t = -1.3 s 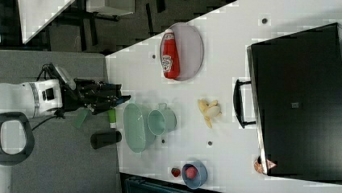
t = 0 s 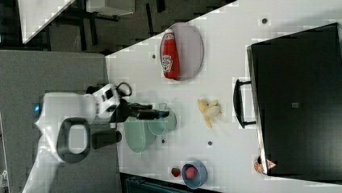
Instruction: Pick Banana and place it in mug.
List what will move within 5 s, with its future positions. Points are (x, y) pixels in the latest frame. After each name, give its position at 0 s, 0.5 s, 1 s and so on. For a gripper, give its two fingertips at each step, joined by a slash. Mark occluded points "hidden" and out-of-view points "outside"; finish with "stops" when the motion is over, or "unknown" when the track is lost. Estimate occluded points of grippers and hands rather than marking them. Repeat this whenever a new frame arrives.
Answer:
peeled yellow toy banana: (210, 111) (209, 111) (208, 111) (203, 108) (195, 104) (163, 101) (146, 107) (140, 115) (135, 123) (141, 124) (149, 124)
black robot gripper: (169, 114)/(152, 107) (188, 114)/(173, 114) (208, 115)/(193, 121) (211, 113)/(199, 119) (204, 109)/(195, 110) (173, 107)/(163, 106) (156, 112)/(146, 111) (149, 121)/(140, 119) (141, 129)/(134, 128) (141, 130)/(132, 126) (141, 128)/(131, 122)

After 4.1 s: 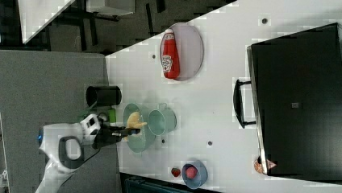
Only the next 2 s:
peeled yellow toy banana: (134, 125) (142, 124) (151, 124) (159, 123) (160, 123)
black robot gripper: (140, 131)/(133, 129) (141, 129)/(131, 125) (141, 128)/(130, 121) (142, 127)/(129, 117) (132, 130)/(119, 110)

